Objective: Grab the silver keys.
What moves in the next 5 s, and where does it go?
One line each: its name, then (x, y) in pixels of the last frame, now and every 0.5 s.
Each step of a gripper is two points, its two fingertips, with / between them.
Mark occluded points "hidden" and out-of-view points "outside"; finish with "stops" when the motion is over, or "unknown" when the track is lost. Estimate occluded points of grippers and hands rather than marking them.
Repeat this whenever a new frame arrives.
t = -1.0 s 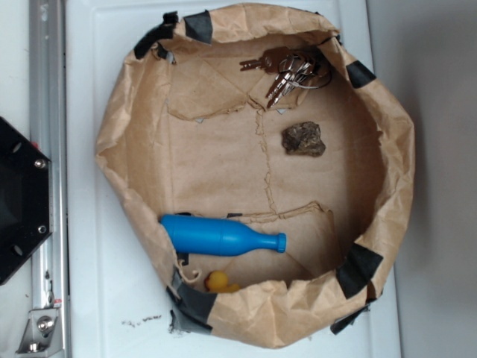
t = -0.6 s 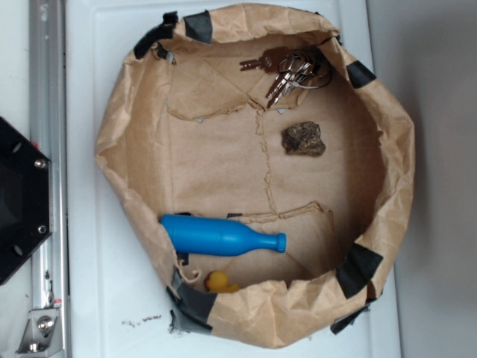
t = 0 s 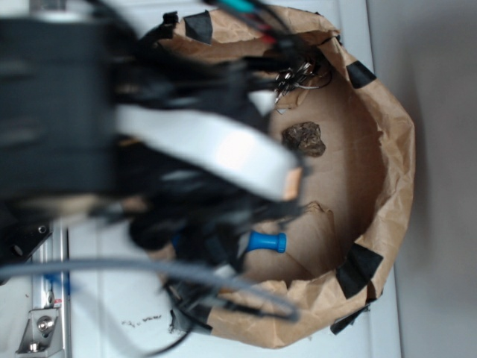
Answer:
brown rock: (303, 139) (303, 139) (303, 139) (303, 139) (303, 139) (303, 139) (303, 139) (303, 139) (305, 140) (311, 140) (324, 140)
robot's right gripper: (234, 136)/(217, 235) (256, 99)/(231, 178) (249, 75)/(232, 148) (250, 74)/(233, 147) (262, 78)/(241, 147) (273, 59)/(240, 118) (279, 43)/(247, 104) (283, 51)/(253, 111) (293, 61)/(268, 121) (306, 62)/(284, 123) (313, 62)/(297, 112)

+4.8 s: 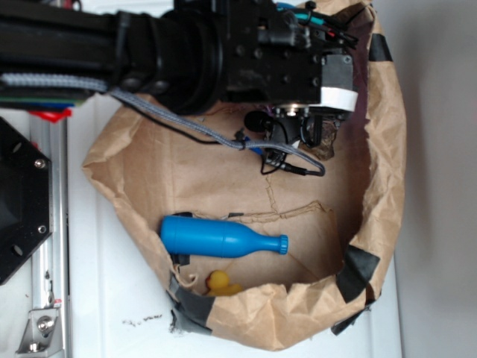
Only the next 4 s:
brown rock: (317, 140) (333, 139) (342, 139) (337, 141) (335, 142) (335, 143) (335, 143) hidden hidden
robot's right gripper: (310, 59)/(291, 118) (314, 69)/(305, 101) (331, 76)/(324, 95) (328, 81)/(322, 99) (286, 85)/(277, 103) (245, 99)/(231, 118) (241, 136)/(229, 156) (256, 163)/(246, 182) (264, 162)/(254, 182)

